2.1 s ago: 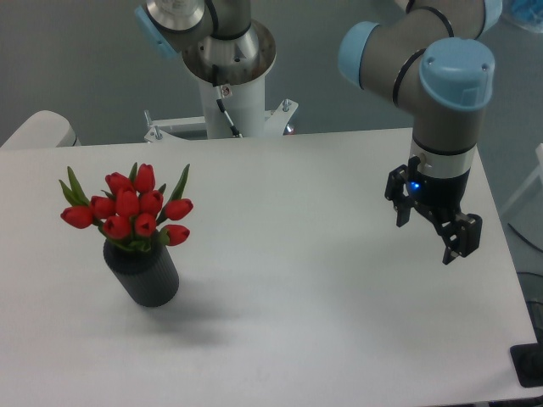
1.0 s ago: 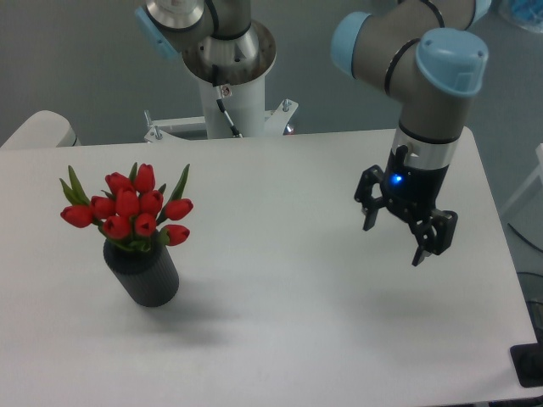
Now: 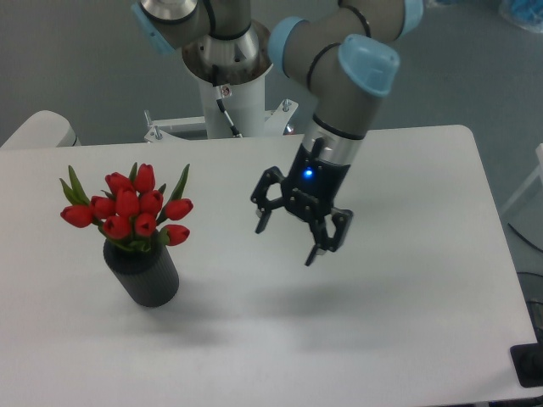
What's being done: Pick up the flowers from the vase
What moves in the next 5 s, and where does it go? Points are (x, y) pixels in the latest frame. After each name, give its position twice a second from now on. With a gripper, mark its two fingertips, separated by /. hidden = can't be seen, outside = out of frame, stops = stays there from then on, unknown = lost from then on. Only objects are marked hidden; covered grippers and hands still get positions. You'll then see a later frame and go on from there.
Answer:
gripper: (308, 260)/(262, 231) (247, 248)/(208, 215) (209, 226)/(175, 190) (180, 236)/(152, 197) (167, 245)/(141, 205) (160, 247)/(134, 205) (153, 247)/(128, 205) (149, 248)/(124, 205) (144, 248)/(120, 205) (138, 245)/(122, 217) (136, 243)/(124, 222)

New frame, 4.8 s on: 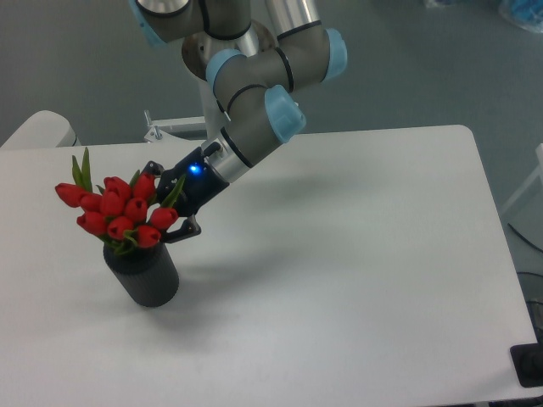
red tulip bouquet: (122, 218) (122, 218) (121, 219) (123, 217) (118, 202) (123, 185) (121, 164) (116, 140) (165, 127) (302, 167) (393, 201)
gripper: (137, 245)/(124, 221) (134, 242)/(124, 225) (133, 240)/(127, 228) (134, 240)/(127, 229) (126, 224)/(118, 212) (141, 213)/(131, 201) (134, 194)/(122, 183) (124, 168)/(112, 157) (168, 161)/(154, 150) (312, 194)/(295, 186) (414, 223)/(397, 216)

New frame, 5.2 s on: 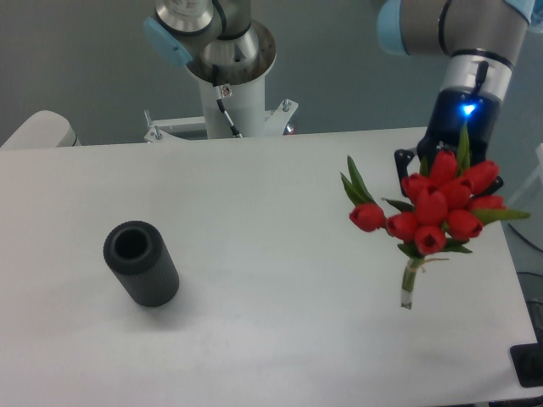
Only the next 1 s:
red tulip bouquet: (433, 216) (441, 237) (434, 238)
gripper: (431, 238)/(416, 233) (446, 259)/(431, 255) (439, 260)/(424, 256)

